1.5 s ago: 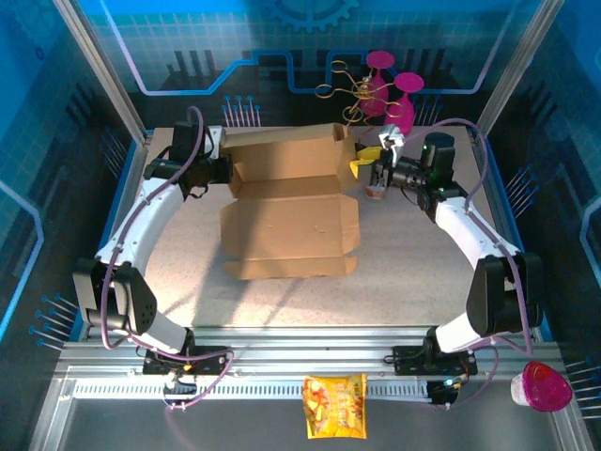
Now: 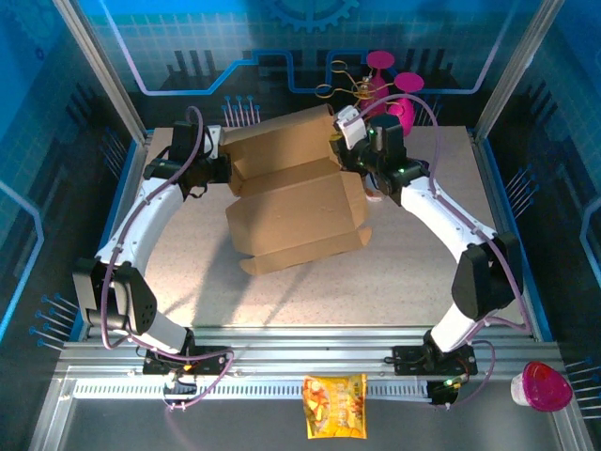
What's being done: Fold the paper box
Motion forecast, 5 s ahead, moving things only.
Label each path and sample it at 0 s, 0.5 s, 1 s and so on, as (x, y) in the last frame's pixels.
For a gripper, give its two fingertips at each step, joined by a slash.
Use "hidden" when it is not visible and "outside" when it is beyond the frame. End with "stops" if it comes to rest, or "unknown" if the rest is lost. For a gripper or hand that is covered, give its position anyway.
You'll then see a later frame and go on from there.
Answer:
brown cardboard box: (296, 191) (298, 190) (299, 190) (300, 190) (303, 190) (304, 191) (305, 191) (304, 193) (301, 201) (293, 212) (294, 215)
robot's left gripper: (227, 168)/(228, 168) (226, 168)/(227, 168) (227, 168)/(229, 168) (230, 169)/(232, 169) (234, 169)/(235, 169) (233, 167)/(235, 167) (233, 169)/(234, 169) (233, 169)/(235, 169) (236, 169)/(238, 169) (234, 183)/(236, 183) (234, 188)/(236, 187)
robot's right gripper: (332, 139)/(335, 137) (330, 136)/(335, 133) (331, 132)/(335, 129) (337, 128)/(338, 127) (341, 129)/(342, 129) (341, 130)/(348, 128) (342, 130)/(349, 128) (345, 131)/(346, 131) (346, 145)/(347, 145) (335, 159)/(336, 159) (334, 162)/(335, 162)

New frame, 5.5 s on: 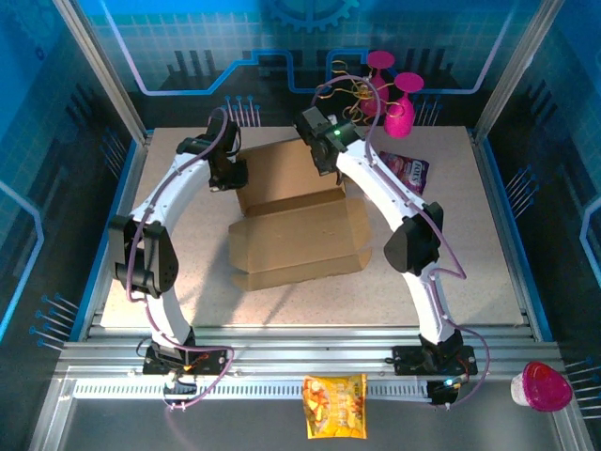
brown cardboard box: (298, 214) (298, 214) (299, 211) (300, 209) (301, 209) (304, 210) (309, 215) (295, 217) (293, 215) (288, 210) (285, 209)
robot's left gripper: (237, 184)/(238, 184) (236, 186)/(238, 185) (234, 185)/(236, 184) (235, 185)/(236, 184) (235, 185)/(236, 185) (237, 184)/(239, 184) (245, 186)/(247, 185) (234, 179)/(251, 175) (233, 181)/(254, 172) (227, 173)/(248, 164) (229, 183)/(253, 177)
robot's right gripper: (340, 159)/(341, 159) (338, 161)/(339, 161) (337, 184)/(351, 181) (333, 168)/(351, 165) (334, 161)/(346, 159) (340, 161)/(341, 161) (349, 165)/(350, 165) (343, 173)/(344, 173) stops

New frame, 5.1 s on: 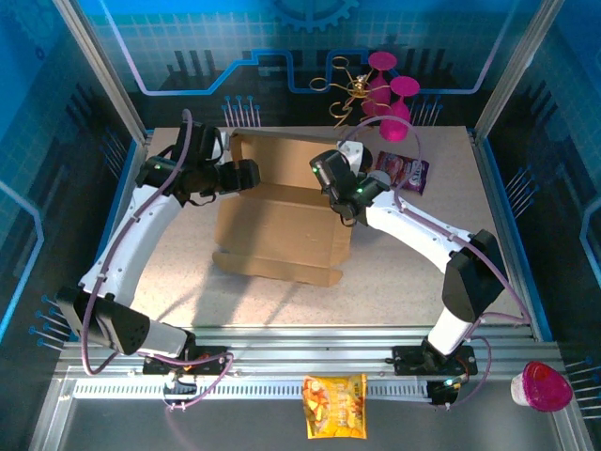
brown cardboard box: (285, 209) (284, 198) (280, 182) (278, 179) (275, 177) (266, 190) (269, 209) (270, 209) (271, 207) (279, 206) (285, 202)
robot's left gripper: (225, 183)/(255, 177) (211, 179)/(234, 164) (230, 240)/(241, 216) (232, 235)/(241, 222) (234, 215)/(235, 215) (216, 196)/(216, 196) (220, 187)/(221, 188) (227, 182)/(228, 182) (230, 178)/(231, 179) (181, 174)/(206, 175) (196, 213)/(218, 213)
robot's right gripper: (344, 174)/(345, 174) (351, 174)/(351, 174) (349, 180)/(349, 181) (348, 185)/(348, 186) (346, 191)/(347, 192) (334, 195)/(352, 204) (311, 160)/(328, 146) (292, 152)/(303, 132) (290, 150)/(291, 149) (317, 164)/(318, 163) (333, 161)/(333, 161)

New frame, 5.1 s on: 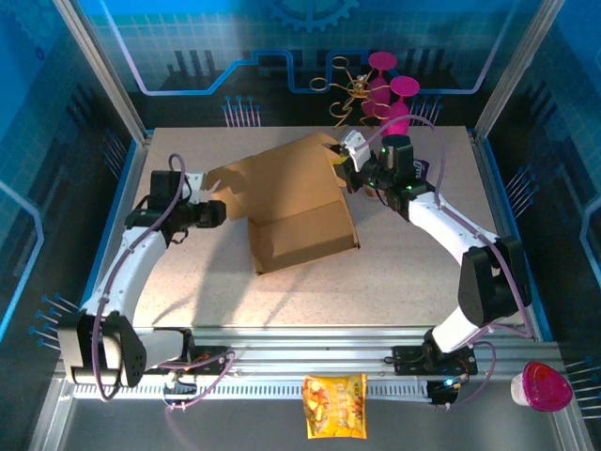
brown cardboard box: (285, 201) (283, 199) (284, 199) (288, 202) (289, 201) (283, 199) (271, 196) (270, 200) (271, 206) (273, 212) (280, 212)
robot's left gripper: (199, 210)/(221, 210) (204, 194)/(225, 195) (194, 177)/(213, 177) (209, 182)/(225, 184) (232, 179)/(240, 181) (230, 179)/(231, 179) (214, 170)/(215, 170) (211, 188)/(212, 188) (215, 196)/(216, 196) (216, 200)/(217, 200) (224, 203)/(225, 203)
robot's right gripper: (332, 162)/(333, 162) (331, 166)/(331, 165) (334, 164)/(334, 163) (338, 166)/(338, 166) (337, 167)/(337, 166) (328, 163)/(329, 163) (311, 164)/(312, 164) (305, 166)/(305, 165) (309, 177)/(311, 176) (307, 181)/(311, 180) (307, 188)/(317, 186)

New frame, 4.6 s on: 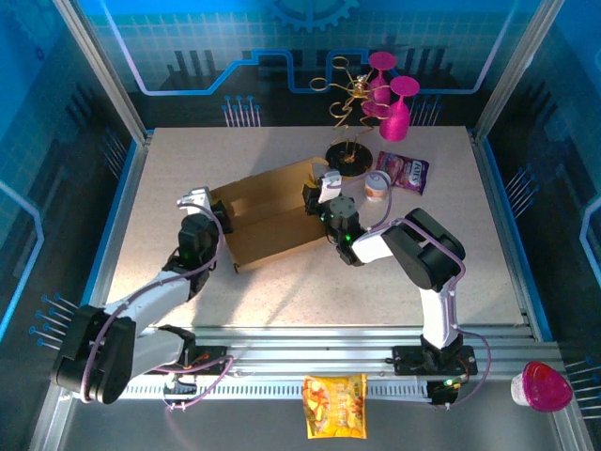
brown cardboard box: (273, 213) (281, 212) (289, 210) (297, 210) (305, 215) (308, 216) stops
robot's left gripper: (217, 200)/(218, 200) (227, 203)/(227, 203) (237, 204)/(237, 204) (242, 204)/(243, 204) (253, 206)/(254, 206) (255, 205)/(256, 205) (255, 205)/(256, 206) (243, 212)/(262, 213) (214, 208)/(226, 196) (226, 222)/(232, 198) (246, 223)/(246, 201)
robot's right gripper: (306, 182)/(311, 180) (307, 186)/(318, 184) (314, 192)/(328, 192) (352, 164)/(366, 170) (333, 153)/(344, 165) (316, 161)/(324, 172) (324, 174)/(324, 175) (327, 180)/(327, 181) stops

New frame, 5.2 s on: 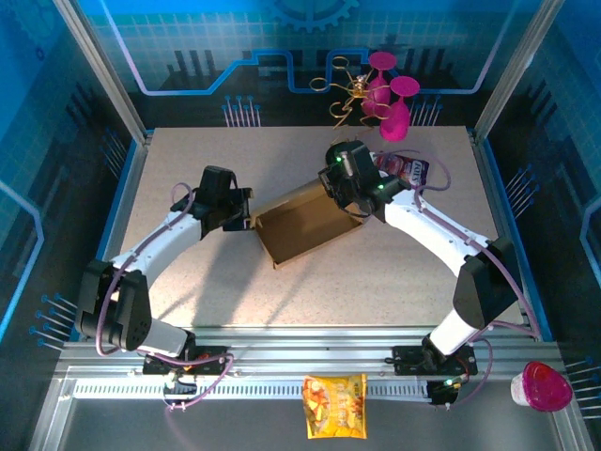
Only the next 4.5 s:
brown cardboard box: (306, 221) (305, 221) (301, 223) (299, 227) (297, 229) (295, 230) (293, 230) (292, 228) (289, 229) (287, 231)
robot's left gripper: (253, 219)/(252, 199) (257, 219)/(255, 208) (254, 212)/(253, 211) (247, 214)/(247, 212) (247, 214)/(247, 213) (245, 215)/(245, 214) (244, 215)/(244, 214) (244, 210)/(244, 209) (240, 223)/(246, 206) (228, 232)/(238, 217)
robot's right gripper: (324, 180)/(324, 181) (322, 180)/(323, 181) (321, 180)/(328, 190) (366, 157)/(377, 173) (342, 175)/(351, 190) (338, 187)/(341, 194) (336, 187)/(341, 198) (333, 184)/(337, 194) (334, 196)/(339, 204) (334, 204)/(340, 211)

